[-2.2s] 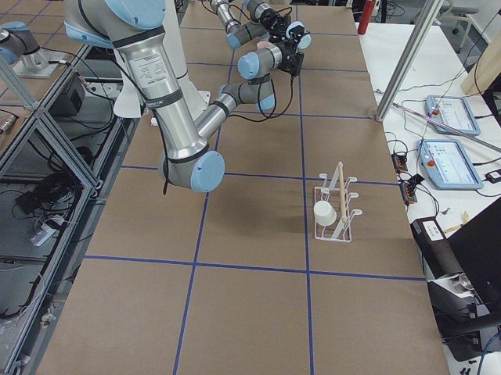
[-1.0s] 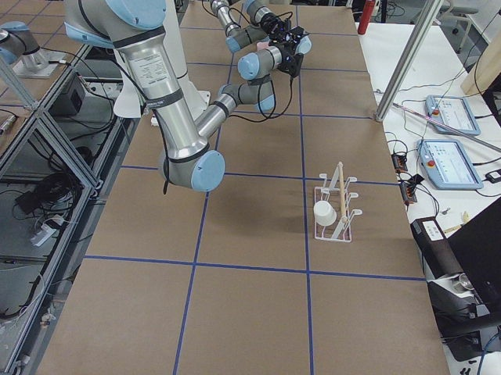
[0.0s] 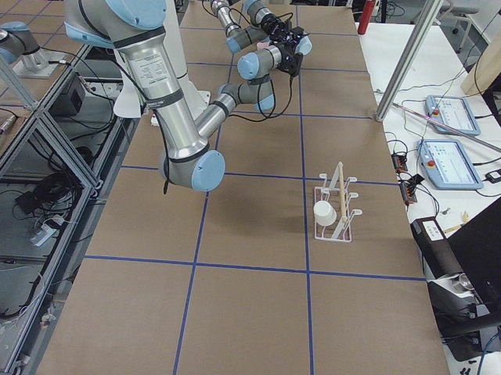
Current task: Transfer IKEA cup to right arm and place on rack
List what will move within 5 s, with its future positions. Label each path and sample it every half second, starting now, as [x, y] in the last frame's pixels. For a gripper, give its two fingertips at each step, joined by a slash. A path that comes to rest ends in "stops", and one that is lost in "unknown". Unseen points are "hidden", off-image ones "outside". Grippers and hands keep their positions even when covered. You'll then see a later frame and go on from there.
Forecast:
light blue cup: [302, 44] [311, 46] [320, 48] [342, 63] [366, 90] [366, 142] [366, 169] [366, 186] [366, 198] [366, 202] [367, 204]
robot's left gripper: [291, 46]/[292, 45] [287, 50]/[296, 39] [285, 51]/[297, 32] [286, 53]/[297, 34] [288, 56]/[298, 37] [289, 58]/[299, 40] [290, 60]/[299, 42] [289, 61]/[298, 44] stops
robot's right gripper: [307, 33]/[302, 54] [309, 35]/[305, 51] [320, 36]/[317, 53] [351, 52]/[348, 70] [377, 82]/[373, 100] [376, 137]/[375, 149] [373, 170]/[372, 182] [374, 187]/[374, 200] [372, 189]/[373, 203] [373, 194]/[374, 207] [375, 195]/[376, 208]

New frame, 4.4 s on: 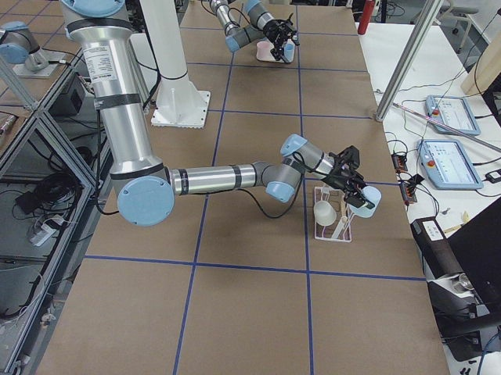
light blue cup: [366, 202] [367, 204] [368, 206] [367, 206] [365, 207] [362, 212] [358, 218] stops
robot's left gripper: [289, 62]/[298, 45] [288, 63]/[298, 47] [288, 63]/[298, 47] [288, 63]/[298, 47] [288, 64]/[297, 48] [288, 64]/[297, 48] [288, 63]/[297, 47] [288, 63]/[297, 47] [287, 61]/[297, 44] [286, 51]/[294, 35] [293, 34]/[298, 25]
robot's right gripper: [372, 193]/[373, 206] [374, 195]/[375, 208] [374, 198]/[375, 211] [374, 197]/[375, 210] [372, 199]/[373, 212] [370, 201]/[371, 214] [368, 202]/[369, 215] [365, 201]/[366, 219] [366, 186]/[369, 205] [371, 156]/[374, 178] [348, 110]/[349, 132]

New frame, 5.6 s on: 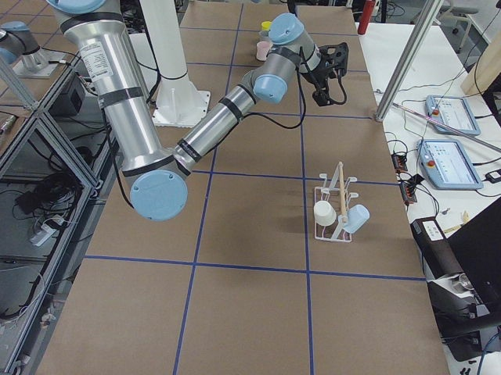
robot's left gripper: [296, 21]/[295, 23] [296, 24]/[293, 31] [294, 36]/[290, 43] [292, 39]/[287, 46] [291, 40]/[286, 47] [290, 43]/[286, 48] [289, 45]/[285, 49] [288, 46]/[288, 46] [299, 26]/[299, 26] [312, 12]/[312, 13] [315, 22]/[315, 22]
robot's right gripper: [334, 80]/[331, 104] [330, 65]/[325, 90] stops

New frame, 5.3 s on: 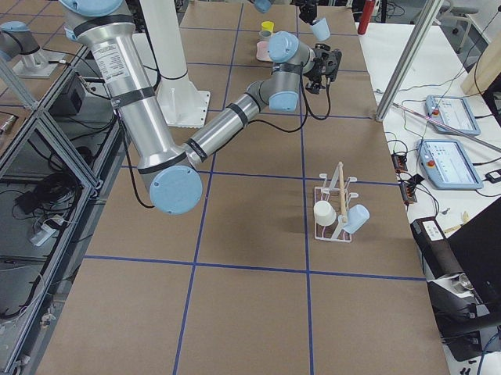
light blue cup: [320, 30] [320, 26] [320, 22] [317, 20] [309, 21] [303, 22] [302, 27] [302, 30] [301, 31] [301, 33] [300, 35]
robot's left gripper: [315, 29]/[316, 29] [313, 35]/[313, 35] [315, 31]/[315, 31] [313, 23]/[313, 22] [304, 22]/[304, 21] [296, 28]/[296, 28] [294, 32]/[294, 32] [295, 36]/[295, 35] [294, 36]/[294, 36] [293, 39]/[293, 38] [292, 41]/[292, 40]
robot's right gripper: [330, 61]/[323, 87] [325, 55]/[319, 80] [313, 33]/[307, 57] [309, 23]/[302, 46] [309, 24]/[302, 46] stops

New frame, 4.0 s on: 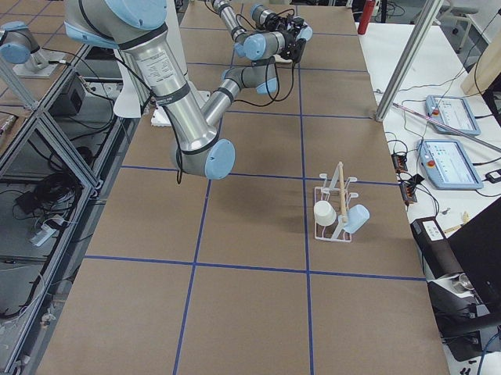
light blue cup: [301, 31] [301, 33] [300, 35] [300, 36] [301, 37] [302, 37] [304, 37] [318, 44] [329, 62] [330, 92] [332, 121]
robot's left gripper: [294, 36]/[295, 36] [293, 39]/[293, 38] [292, 41]/[292, 40] [292, 41]/[292, 41] [292, 42]/[292, 42] [291, 43]/[292, 42] [286, 50]/[295, 33] [285, 50]/[295, 29] [289, 48]/[297, 27] [295, 44]/[302, 26] [296, 41]/[301, 27]
robot's right gripper: [306, 26]/[299, 48] [306, 26]/[299, 48] [306, 26]/[299, 48] [306, 26]/[299, 48] [306, 26]/[299, 48] [306, 29]/[301, 45] [309, 28]/[304, 45] [324, 34]/[320, 51] [339, 49]/[337, 67] [350, 79]/[347, 95] [341, 115]/[338, 127]

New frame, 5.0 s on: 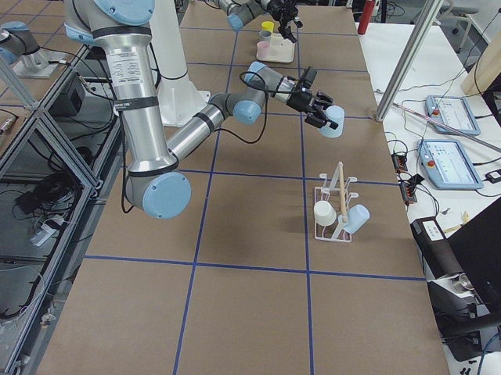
light blue cup: [332, 121] [328, 144] [325, 166] [323, 177] [323, 180] [323, 184] [324, 187] [325, 191] [327, 196] [323, 197] [319, 197]
robot's right gripper: [341, 115]/[338, 127] [332, 140]/[330, 152] [331, 163]/[330, 177] [331, 167]/[330, 179] [330, 170]/[330, 183] [331, 176]/[330, 189] [331, 180]/[331, 193] [332, 181]/[331, 194] [330, 178]/[329, 194] [330, 170]/[330, 188] [326, 153]/[328, 173]

